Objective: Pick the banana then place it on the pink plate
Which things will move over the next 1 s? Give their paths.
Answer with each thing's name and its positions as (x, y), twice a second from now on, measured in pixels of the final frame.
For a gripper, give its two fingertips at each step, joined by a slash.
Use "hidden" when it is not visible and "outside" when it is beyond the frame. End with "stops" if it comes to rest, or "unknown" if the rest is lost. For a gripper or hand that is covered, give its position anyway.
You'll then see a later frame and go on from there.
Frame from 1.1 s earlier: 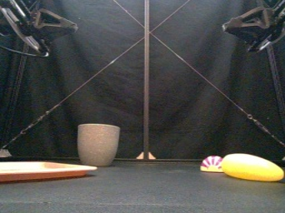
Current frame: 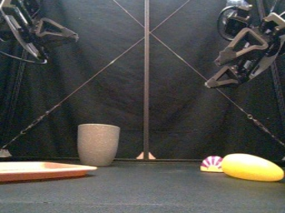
left gripper: (78, 36)/(77, 40) (79, 38)/(77, 41) (76, 48)/(75, 50)
right gripper: (216, 63)/(206, 84) outside (261, 126)/(283, 137)

